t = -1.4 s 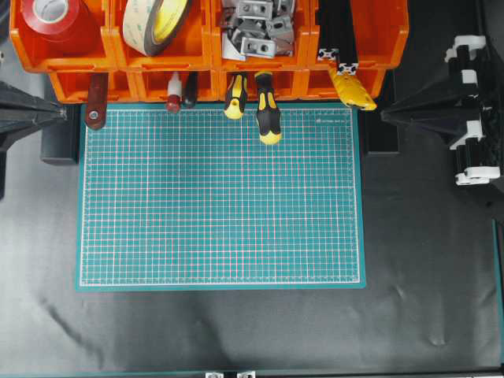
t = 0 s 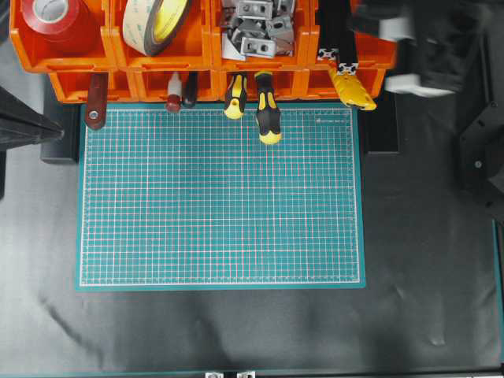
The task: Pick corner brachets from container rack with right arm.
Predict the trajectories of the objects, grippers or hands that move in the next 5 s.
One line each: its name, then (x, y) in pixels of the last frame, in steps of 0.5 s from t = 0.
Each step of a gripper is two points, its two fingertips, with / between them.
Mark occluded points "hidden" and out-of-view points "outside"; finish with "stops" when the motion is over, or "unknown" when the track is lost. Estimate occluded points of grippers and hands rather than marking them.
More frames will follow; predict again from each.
metal corner bracket: (254, 9) (254, 9) (254, 9) hidden hidden hidden hidden hidden (312, 146) hidden hidden
metal corner bracket: (251, 28) (251, 28) hidden hidden hidden hidden hidden hidden (313, 169) hidden hidden
left gripper: (64, 130)/(64, 135) (64, 129)/(64, 134) (62, 127)/(62, 131) (60, 122)/(60, 126) (59, 120)/(59, 125) (58, 117)/(58, 121) (57, 115)/(57, 120) (51, 113)/(51, 118) (43, 110)/(43, 115) (40, 111)/(40, 116) (39, 116)/(39, 121)
right gripper: (346, 16)/(346, 25) (286, 6)/(287, 23) (245, 0)/(246, 26) (244, 0)/(245, 29) (248, 4)/(249, 31) (249, 5)/(250, 31) (244, 1)/(245, 16) (271, 54)/(272, 73) (308, 121)/(309, 150) (273, 177)/(276, 204) (234, 206)/(237, 233)

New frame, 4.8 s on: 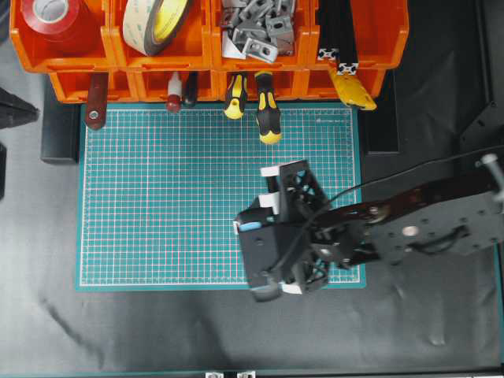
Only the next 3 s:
left gripper: (39, 112)/(39, 117) (38, 122)/(38, 128) (31, 120)/(31, 125) (23, 117)/(23, 123) outside outside outside
right gripper: (240, 209)/(243, 235) (223, 201)/(225, 228) (225, 197)/(228, 234) (226, 193)/(230, 239) (260, 177)/(265, 227) (314, 153)/(320, 205) (368, 129)/(375, 183)

